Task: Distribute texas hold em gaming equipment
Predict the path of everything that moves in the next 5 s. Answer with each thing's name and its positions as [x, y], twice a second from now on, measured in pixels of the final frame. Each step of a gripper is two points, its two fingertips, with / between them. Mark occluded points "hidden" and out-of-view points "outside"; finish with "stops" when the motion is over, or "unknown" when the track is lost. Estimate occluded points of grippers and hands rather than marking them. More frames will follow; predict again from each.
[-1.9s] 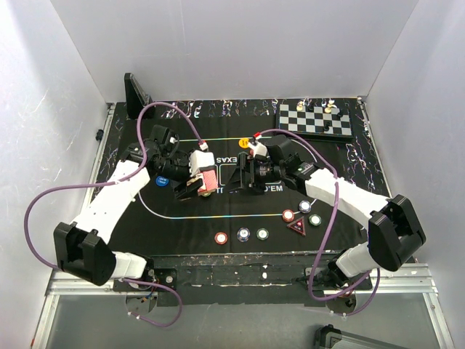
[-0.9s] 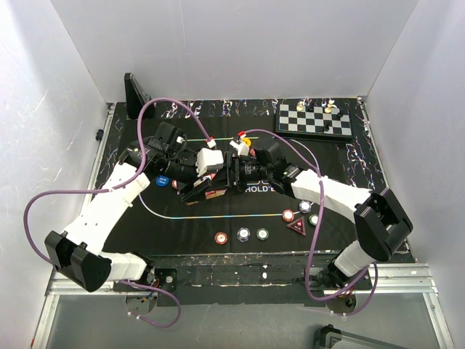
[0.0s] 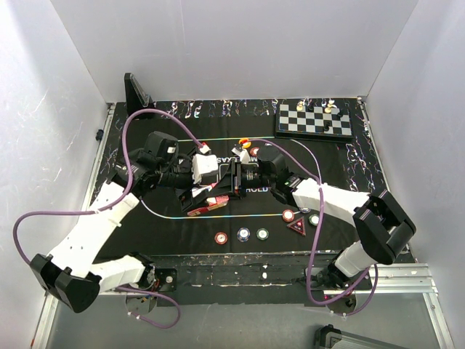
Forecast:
left gripper: [209, 193]/[210, 205] [203, 206]/[207, 206] [203, 203]/[206, 204] [200, 201]/[204, 204] [196, 207]/[201, 210] [198, 206]/[202, 210] [199, 205]/[203, 209] stops

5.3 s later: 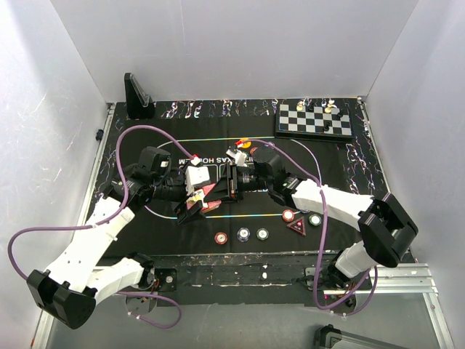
red-backed card deck: [203, 201] [203, 201] [202, 203] [201, 205] [199, 207] [199, 207] [198, 208] [194, 211] [191, 213] stops
red-backed playing card: [208, 198] [207, 198] [206, 200] [205, 202] [207, 203] [214, 201] [223, 194] [217, 175] [194, 169] hidden hidden
left gripper: [202, 204]/[204, 206] [203, 203]/[204, 206] [202, 202]/[204, 207] [202, 203]/[203, 209] [202, 204]/[203, 210] [202, 204]/[203, 210] [202, 205]/[202, 212] [200, 208]/[199, 215] [198, 210]/[197, 217] stops
right gripper: [203, 199]/[206, 201] [202, 199]/[205, 202] [202, 199]/[205, 202] [203, 199]/[207, 203] [208, 202]/[210, 204] [217, 199]/[218, 200] [227, 191]/[229, 192] [222, 171]/[223, 173] [201, 162]/[202, 164] [189, 172]/[191, 174] [188, 175]/[193, 179]

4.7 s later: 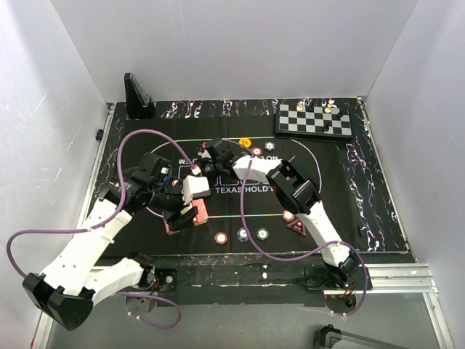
red-backed playing card: [194, 212] [194, 212] [195, 210] [196, 209] [198, 205] [201, 203] [206, 201] [210, 198] [223, 185] [253, 168] [263, 162]
right gripper: [189, 177]/[191, 179] [187, 173]/[195, 180] [207, 178]/[216, 187] [203, 188]/[210, 199] [198, 195]/[204, 204] [200, 201]/[203, 205] [207, 201]/[209, 202] [215, 196]/[216, 197] [229, 182]/[230, 184] [259, 165]/[260, 166] [269, 160]/[271, 161]

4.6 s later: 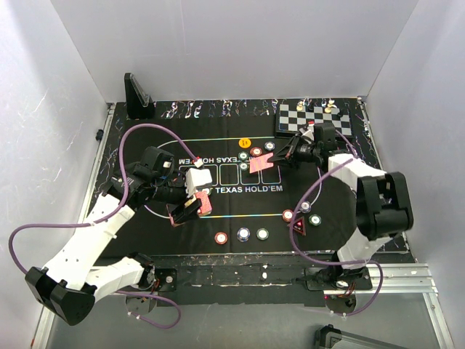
red-backed playing card: [199, 204] [199, 204] [199, 204] [199, 204] [200, 204] [201, 203] [202, 202] [204, 201] stops
right gripper: [267, 160]/[269, 161] [270, 160]/[272, 161] [273, 159]/[275, 162] [268, 160]/[275, 167] [237, 168]/[248, 176] [206, 193]/[214, 201] [199, 197]/[204, 202] [204, 199]/[206, 201] [213, 197]/[214, 198] [217, 193]/[221, 198] [209, 195]/[217, 203]

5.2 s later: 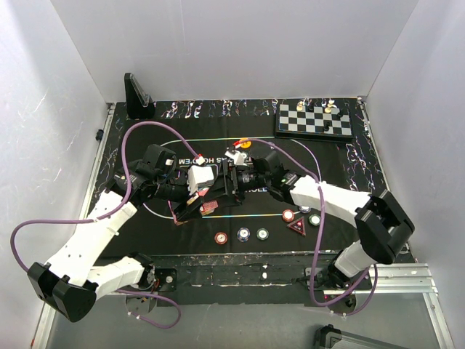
red-backed playing card: [205, 201] [206, 201] [216, 200] [237, 200] [256, 204] [263, 213] stops
right gripper: [202, 198]/[211, 206] [204, 200]/[206, 201] [215, 199]/[216, 201] [238, 199]/[240, 200] [258, 202]/[260, 204] [264, 211]/[265, 213] [266, 208]/[273, 212] [272, 196]/[281, 204] [249, 207]/[259, 215] [247, 210]/[257, 216] [255, 210]/[269, 215]

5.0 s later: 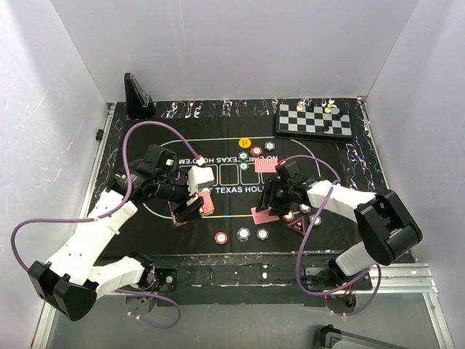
red-backed playing card: [201, 203] [201, 202] [202, 200] [202, 199] [204, 198] [208, 197] [213, 196] [218, 191] [225, 183] hidden hidden
right gripper: [256, 210]/[270, 214] [235, 188]/[247, 196] [217, 191]/[226, 198] [199, 194]/[205, 201] [203, 198]/[205, 201] [210, 197]/[212, 199] [218, 194]/[219, 196] [227, 187]/[228, 188] [235, 177]/[236, 179] [213, 174]/[215, 176] [196, 178]/[198, 180]

